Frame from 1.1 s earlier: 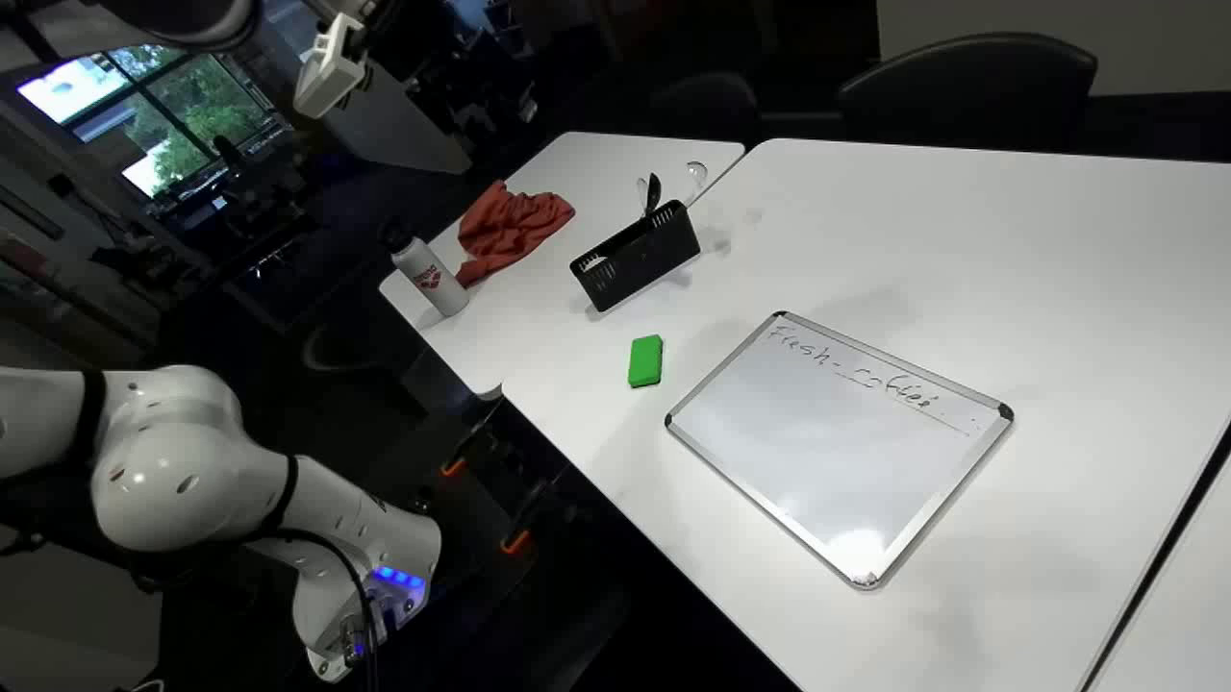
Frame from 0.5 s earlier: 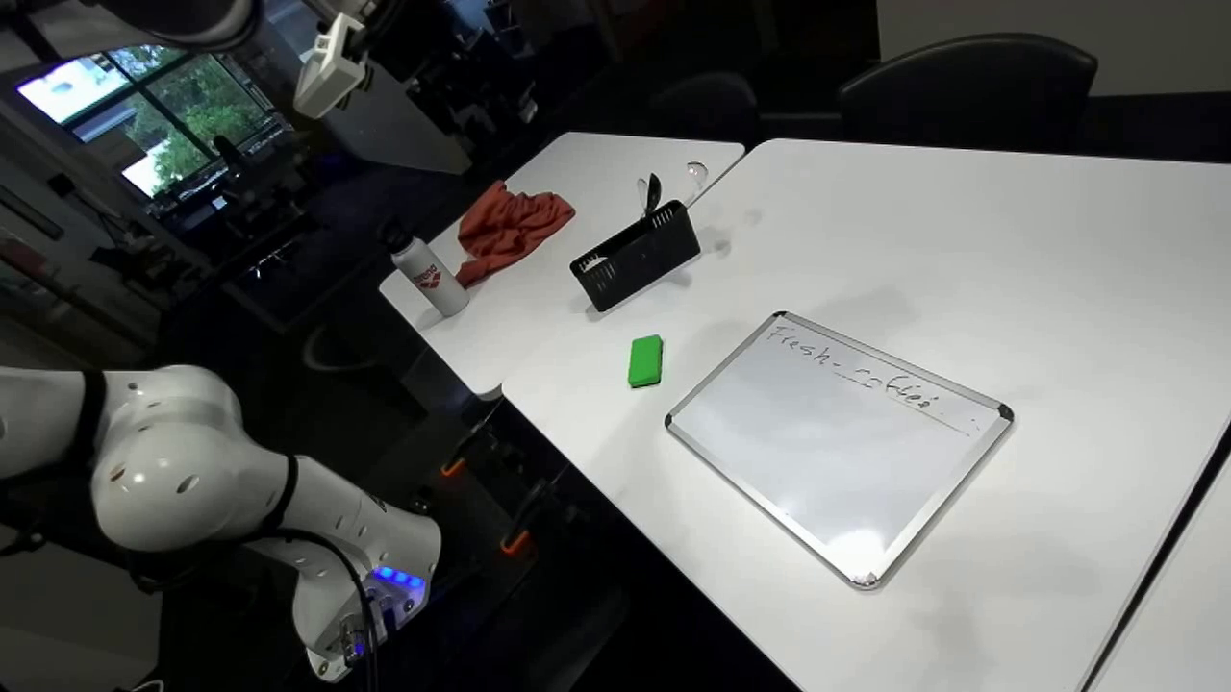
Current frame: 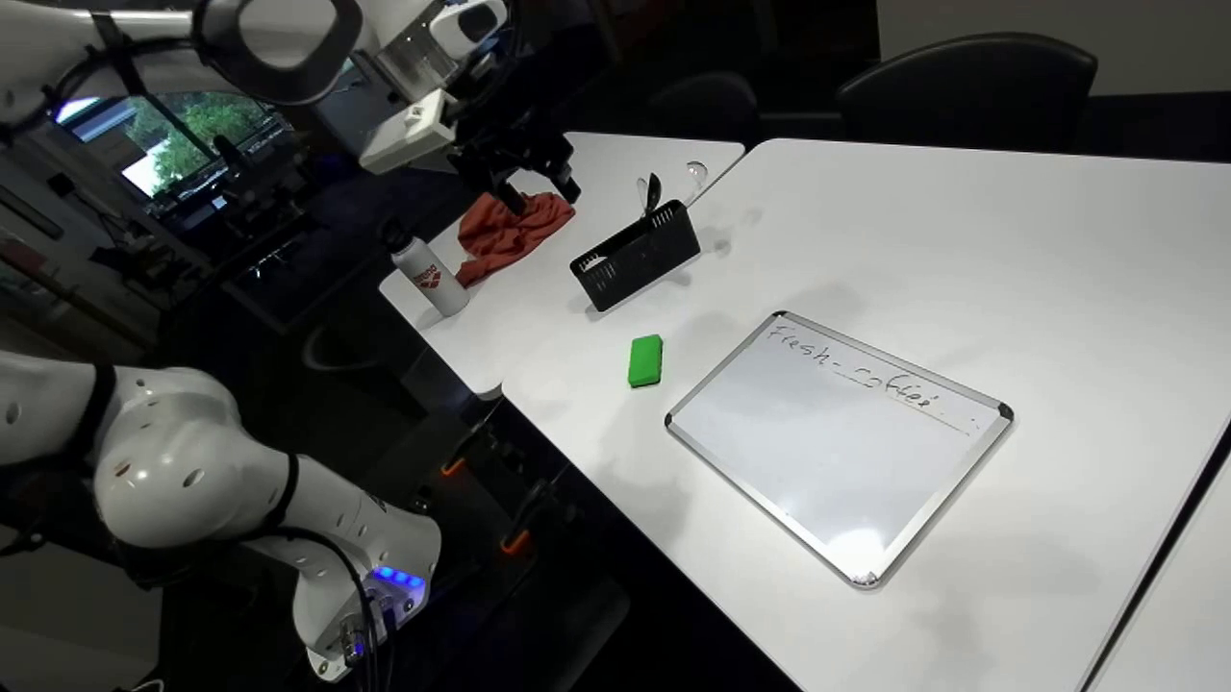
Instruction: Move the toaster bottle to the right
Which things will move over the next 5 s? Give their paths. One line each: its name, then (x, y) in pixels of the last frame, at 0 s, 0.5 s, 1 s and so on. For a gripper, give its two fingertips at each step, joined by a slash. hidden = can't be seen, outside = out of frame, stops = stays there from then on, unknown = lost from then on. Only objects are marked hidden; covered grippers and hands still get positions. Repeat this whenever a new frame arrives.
green whiteboard eraser: (646, 361) (646, 361) (646, 361) (646, 361) (646, 361) (647, 361) (653, 360) (668, 361) (712, 411) (755, 462) (810, 512)
gripper: (577, 198)/(527, 212) (624, 314)/(577, 323) (631, 321)/(583, 332) (645, 324)/(602, 342) (660, 348)/(617, 360) (668, 350)/(627, 360) (665, 353)/(640, 359) (683, 350)/(657, 353) (752, 424)/(723, 413) (774, 500)/(748, 474) (824, 527)/(796, 494)

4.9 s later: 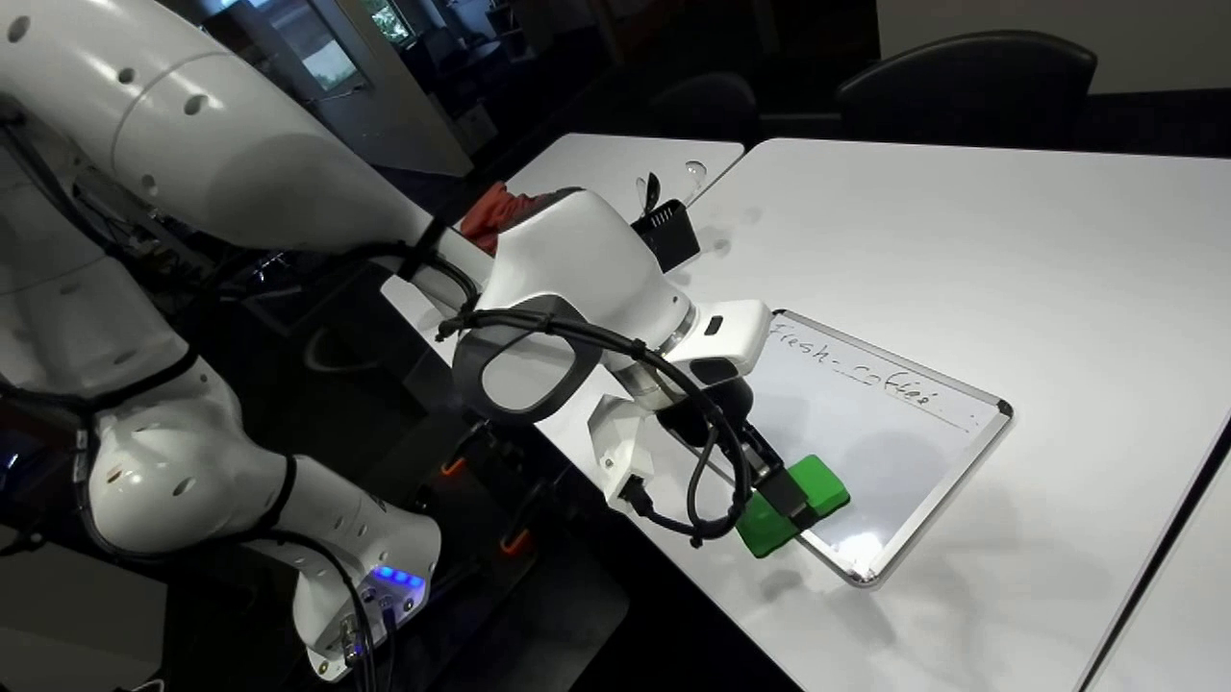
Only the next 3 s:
green whiteboard eraser: (793, 506) (909, 546) (973, 568) (993, 582) stops
gripper: (807, 518)/(780, 488) (947, 568)/(903, 526) (1016, 587)/(963, 546) (1040, 583)/(957, 525) (1014, 526)/(929, 468) (937, 449)/(872, 400) (878, 392)/(833, 353)

